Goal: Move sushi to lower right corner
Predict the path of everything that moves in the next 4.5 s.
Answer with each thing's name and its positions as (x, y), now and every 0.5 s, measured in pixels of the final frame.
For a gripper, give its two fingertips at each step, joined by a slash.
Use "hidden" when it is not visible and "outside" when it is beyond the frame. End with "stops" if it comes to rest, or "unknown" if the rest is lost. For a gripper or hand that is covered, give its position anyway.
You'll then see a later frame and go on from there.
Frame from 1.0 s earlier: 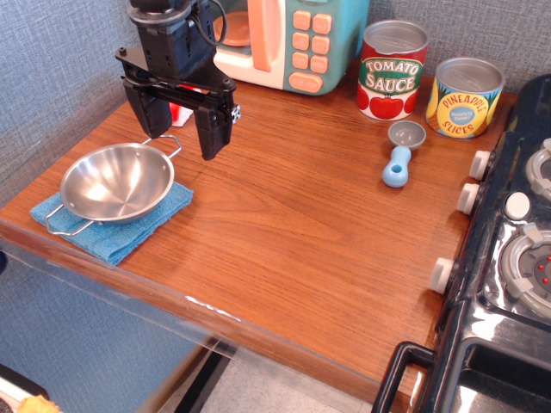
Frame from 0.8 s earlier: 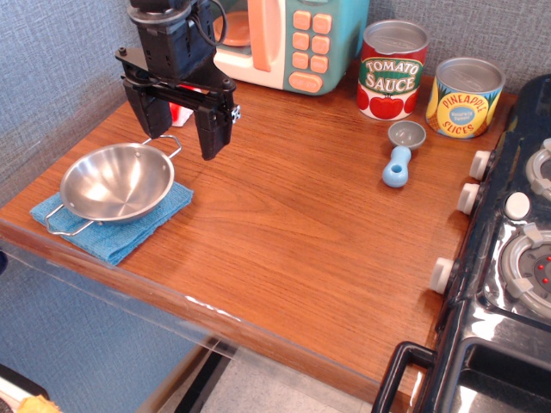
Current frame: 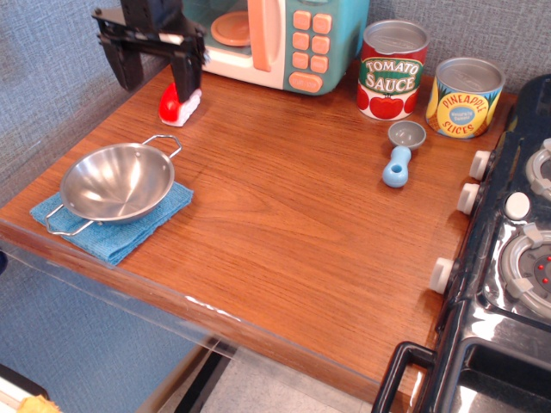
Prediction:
red and white sushi: (180, 103) (180, 103) (178, 103) (179, 103) (180, 107) (241, 71) (294, 188) (311, 258) (320, 273) (323, 274)
black robot gripper: (130, 89)/(184, 102) (130, 100)/(181, 111) (146, 109)/(195, 119) (156, 113)/(194, 120) (162, 118)/(195, 125) (224, 84)/(258, 92) (269, 195)/(313, 213) (284, 266)/(325, 289) (279, 278)/(333, 305) (281, 228)/(346, 251)

